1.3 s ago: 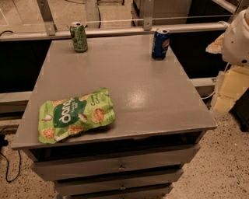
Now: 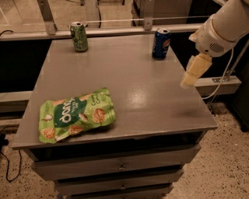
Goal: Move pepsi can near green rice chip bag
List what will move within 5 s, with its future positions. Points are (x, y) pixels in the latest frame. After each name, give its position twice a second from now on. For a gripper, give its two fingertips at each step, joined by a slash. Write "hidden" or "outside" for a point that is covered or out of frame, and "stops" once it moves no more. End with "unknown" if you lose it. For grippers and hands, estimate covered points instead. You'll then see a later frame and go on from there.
blue pepsi can: (161, 44) (161, 44) (161, 44) (161, 44) (161, 44) (161, 44) (161, 44) (161, 42) (161, 35) (158, 36) (154, 38)
robot gripper: (184, 86)/(190, 38) (170, 75)/(183, 36) (161, 66)/(179, 34) (155, 59)/(175, 32) (150, 54)/(170, 31) (148, 54)/(167, 30) (145, 51)/(162, 31) (149, 45)/(158, 33) (150, 37)/(157, 26) (147, 37)/(154, 27) (144, 40)/(150, 30)

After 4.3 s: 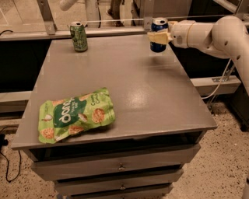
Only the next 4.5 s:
blue pepsi can: (159, 35) (156, 38) (152, 38) (140, 54) (131, 69) (125, 77) (122, 81) (121, 82) stops
robot gripper: (148, 36)/(155, 26) (145, 39)/(151, 29) (141, 40)/(147, 29) (130, 56)/(136, 43) (119, 71)/(126, 57) (113, 80)/(120, 65) (111, 87)/(120, 66) (110, 93)/(123, 64) (110, 100)/(126, 62) (121, 91)/(139, 52)

